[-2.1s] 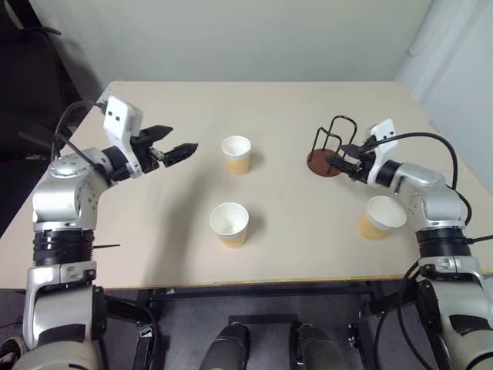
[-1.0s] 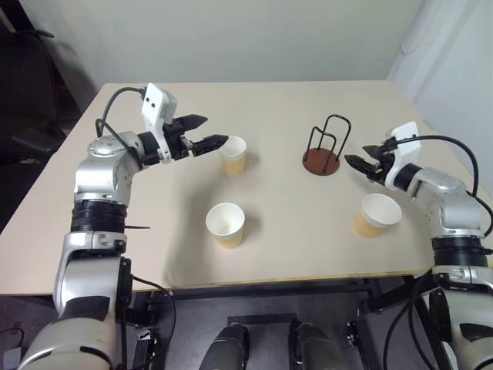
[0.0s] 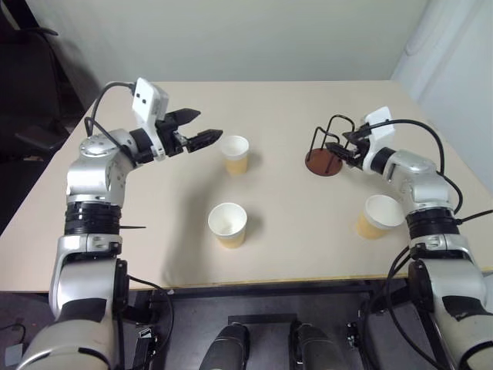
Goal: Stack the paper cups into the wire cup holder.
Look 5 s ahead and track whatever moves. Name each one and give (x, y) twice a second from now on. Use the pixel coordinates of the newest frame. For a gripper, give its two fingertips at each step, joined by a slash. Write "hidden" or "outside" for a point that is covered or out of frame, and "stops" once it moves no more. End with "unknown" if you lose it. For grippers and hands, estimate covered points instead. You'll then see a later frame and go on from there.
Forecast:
wire cup holder with wooden base: (328, 150) (328, 150) (328, 153) (298, 174) (288, 183) (289, 181) (291, 180) (288, 183) (284, 188) (288, 192) (290, 195)
right gripper: (342, 134)/(325, 145) (334, 139)/(326, 144) (333, 144)/(330, 148) (304, 164)/(301, 169) (293, 174)/(292, 179) (296, 173)/(294, 177) (298, 171)/(297, 176) (295, 175)/(294, 180) (292, 180)/(290, 185) (296, 184)/(295, 189) (298, 189)/(296, 198)

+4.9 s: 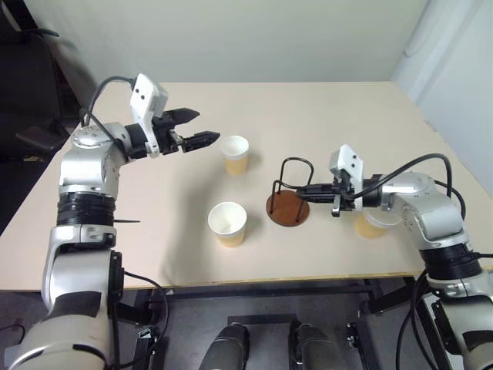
white and tan paper cup: (228, 224) (228, 224) (228, 224) (226, 226) (229, 226) (229, 226) (226, 223) (223, 221) (218, 214) (245, 181) (273, 148)
white and tan paper cup: (381, 217) (381, 217) (381, 217) (381, 217) (384, 218) (384, 218) (384, 218) (384, 218) (384, 218) (389, 220) (394, 223)
left gripper: (200, 113)/(220, 134) (205, 119)/(223, 141) (203, 120)/(210, 150) (226, 150)/(221, 183) (243, 161)/(227, 197) (237, 177)/(218, 209) (235, 186)/(222, 208) (233, 195)/(226, 207) (230, 197)/(227, 201) (254, 161)/(252, 166) (278, 126)/(276, 132)
right gripper: (297, 189)/(296, 194) (302, 192)/(297, 211) (326, 174)/(320, 192) (343, 152)/(337, 174) (350, 155)/(345, 178) (351, 158)/(347, 181) (350, 159)/(346, 182) (349, 160)/(345, 183) (348, 161)/(344, 184) (356, 156)/(352, 178) (364, 151)/(359, 173)

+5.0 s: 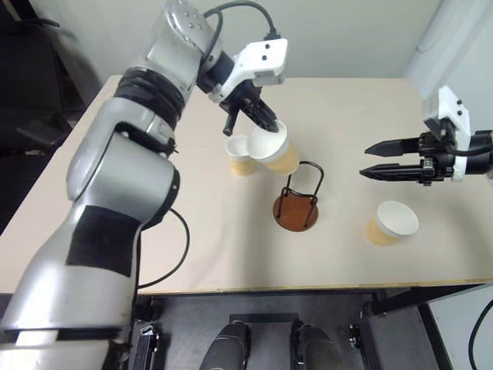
white and tan paper cup: (273, 148) (283, 153) (290, 158) (293, 163) (302, 187) (304, 193) (304, 193) (304, 193) (297, 193) stops
white and tan paper cup: (394, 223) (394, 223) (394, 223) (394, 223) (394, 223) (394, 223) (394, 223) (394, 223) (384, 218) (386, 219) (373, 166)
left gripper: (278, 126)/(276, 132) (290, 132)/(288, 138) (299, 137)/(297, 142) (302, 142)/(300, 148) (310, 133)/(300, 162) (293, 116)/(284, 152) (262, 115)/(259, 150) (255, 140)/(250, 173) (264, 132)/(257, 170) (243, 143)/(236, 182) (225, 145)/(220, 183)
right gripper: (364, 151)/(359, 173) (369, 152)/(363, 174) (372, 155)/(365, 176) (371, 157)/(365, 178) (370, 158)/(365, 179) (369, 157)/(362, 178) (362, 153)/(356, 174) (378, 193)/(374, 214) (392, 218)/(391, 240) (381, 221)/(379, 239) (376, 172)/(365, 187)

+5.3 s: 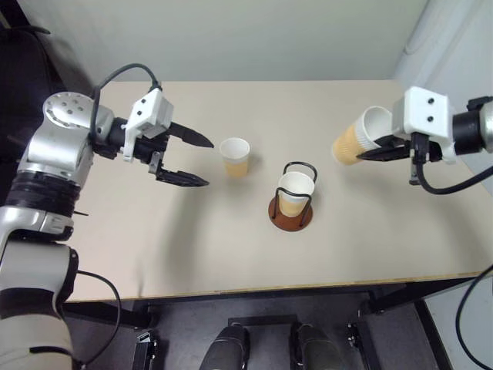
white and tan paper cup: (365, 135) (329, 145) (317, 159) (311, 167) (307, 176) (301, 188) (297, 194) stops
left gripper: (214, 146)/(210, 183) (220, 146)/(215, 183) (222, 146)/(217, 182) (223, 146)/(218, 182) (223, 145)/(217, 182) (222, 145)/(216, 182) (221, 134)/(217, 171) (219, 129)/(213, 160) (223, 139)/(211, 166) (230, 145)/(217, 170) (228, 152)/(221, 165)
right gripper: (373, 142)/(356, 156) (336, 152)/(323, 167) (324, 166)/(314, 180) (316, 177)/(309, 190) (313, 187)/(307, 198) (296, 170)/(298, 202) (301, 121)/(297, 167) (322, 99)/(311, 145) (330, 101)/(319, 145) (333, 102)/(321, 147) (337, 106)/(324, 151)

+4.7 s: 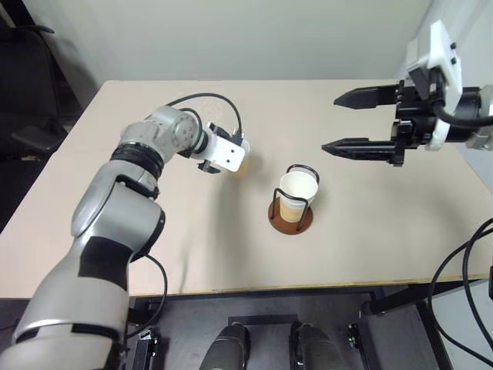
white and tan paper cup: (235, 157) (232, 157) (226, 152) (264, 123) (276, 133) (287, 144) (294, 149) (293, 148) (297, 150) (304, 153) (309, 159)
left gripper: (233, 146)/(220, 171) (225, 156)/(221, 160) (219, 156)/(216, 162) (254, 132)/(252, 137) (264, 141)/(261, 146) (273, 150)/(271, 156) (279, 156)/(276, 161) (278, 155)/(275, 160) (282, 156)/(279, 162) (289, 159)/(286, 164) (294, 163)/(291, 169)
right gripper: (334, 103)/(321, 147) (339, 109)/(327, 153) (347, 143)/(346, 186) (367, 141)/(366, 182) (371, 140)/(371, 181) (376, 138)/(376, 181) (380, 131)/(380, 176) (382, 114)/(381, 160) (387, 107)/(386, 154) (393, 106)/(391, 153) (396, 106)/(395, 153)

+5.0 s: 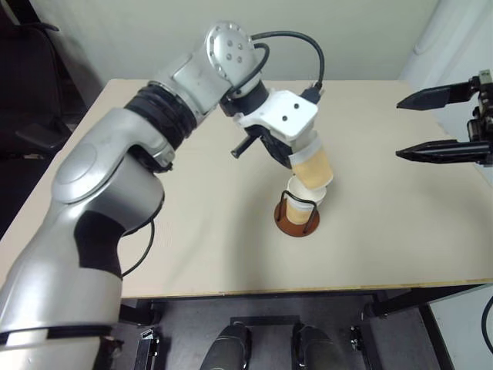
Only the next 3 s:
white and tan paper cup: (309, 159) (309, 170) (309, 180) (309, 189) (309, 189) (307, 188) (299, 185)
left gripper: (294, 163)/(291, 169) (298, 162)/(286, 174) (301, 160)/(281, 179) (311, 157)/(280, 186) (280, 141)/(265, 173) (245, 129)/(247, 159) (197, 113)/(214, 133)
right gripper: (396, 106)/(395, 153) (396, 108)/(395, 155) (395, 110)/(395, 157) (395, 112)/(395, 159) (380, 126)/(377, 166) (363, 137)/(356, 170) (342, 143)/(327, 166)

